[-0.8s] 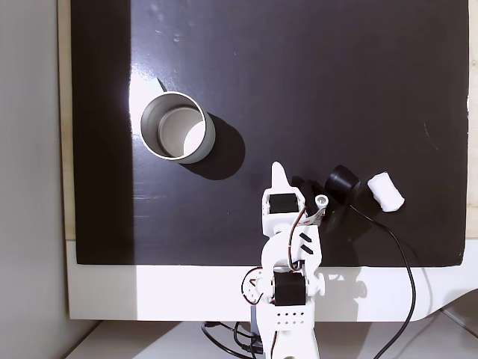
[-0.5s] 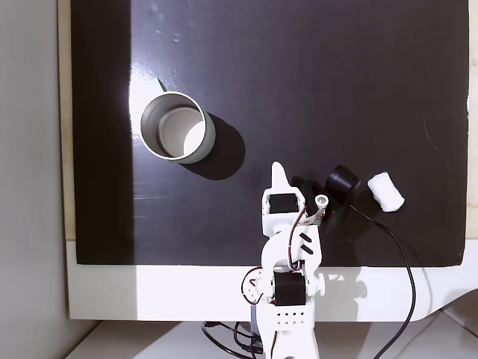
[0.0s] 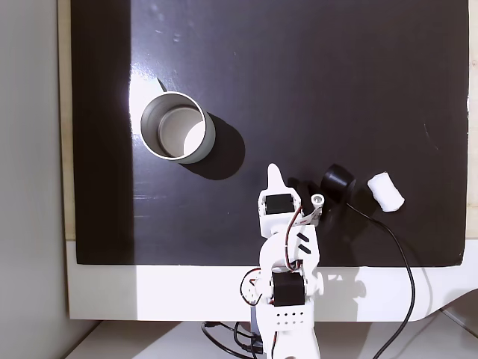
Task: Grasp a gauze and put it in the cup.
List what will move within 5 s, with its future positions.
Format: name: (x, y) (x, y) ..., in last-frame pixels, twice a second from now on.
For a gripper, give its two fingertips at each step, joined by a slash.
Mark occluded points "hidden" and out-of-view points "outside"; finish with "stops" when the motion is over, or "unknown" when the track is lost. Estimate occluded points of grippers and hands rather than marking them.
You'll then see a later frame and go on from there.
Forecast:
white gauze roll: (386, 192) (386, 192) (386, 192) (386, 192) (386, 193) (386, 193) (385, 195) (382, 193) (363, 157) hidden hidden
gripper: (276, 166)/(276, 166) (298, 172)/(298, 172) (351, 187)/(351, 187) (375, 192)/(390, 174) (381, 199)/(398, 178) (378, 199)/(392, 180) (381, 200)/(385, 195) (378, 202)/(382, 197) (367, 166)/(372, 160) (259, 106)/(260, 99) (182, 124)/(179, 118)

